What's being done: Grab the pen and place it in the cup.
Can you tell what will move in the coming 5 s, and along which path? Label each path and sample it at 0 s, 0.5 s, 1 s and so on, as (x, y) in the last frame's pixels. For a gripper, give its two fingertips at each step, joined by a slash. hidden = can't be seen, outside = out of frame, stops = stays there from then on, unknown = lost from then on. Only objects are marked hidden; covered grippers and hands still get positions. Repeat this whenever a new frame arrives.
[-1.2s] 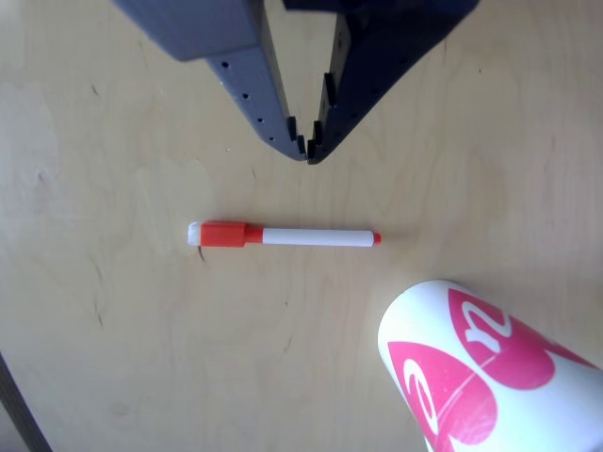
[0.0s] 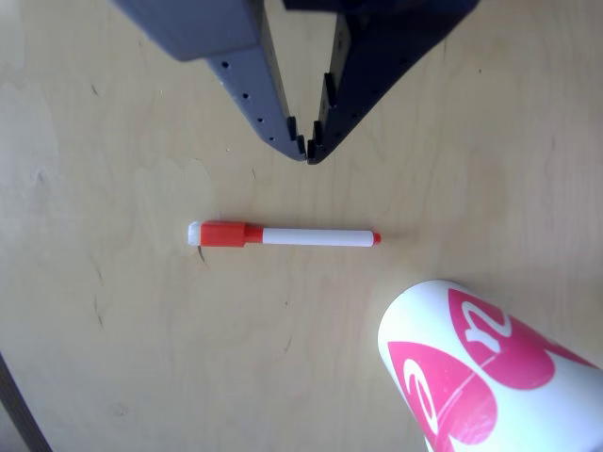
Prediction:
red and white marker pen: (284, 236) (284, 236) (296, 222) (335, 169) (308, 168) (282, 166) (276, 161) (284, 152) (290, 147) (294, 146) (298, 146)
robot gripper: (304, 160)/(311, 164) (304, 160)/(311, 164) (304, 160)/(311, 164) (301, 161)/(311, 164) (282, 163)/(311, 164) (263, 166)/(311, 164) (255, 167)/(311, 164) (255, 167)/(311, 164) (260, 166)/(311, 164) (272, 165)/(311, 164) (284, 163)/(312, 164)

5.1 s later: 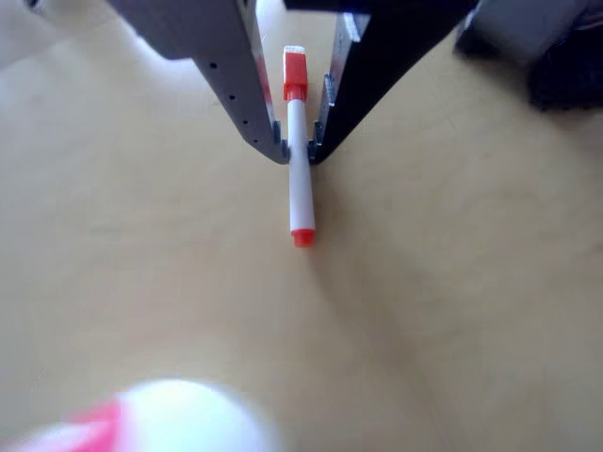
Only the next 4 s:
red and white marker pen: (299, 146) (299, 146) (299, 146) (299, 146) (299, 146) (299, 146) (299, 146) (287, 131) (277, 119)
robot gripper: (286, 163)/(312, 164) (286, 163)/(312, 164) (286, 163)/(312, 164) (286, 163)/(312, 164) (286, 163)/(312, 164) (286, 163)/(312, 164) (286, 163)/(312, 164) (258, 165)/(311, 164) (236, 167)/(311, 164)

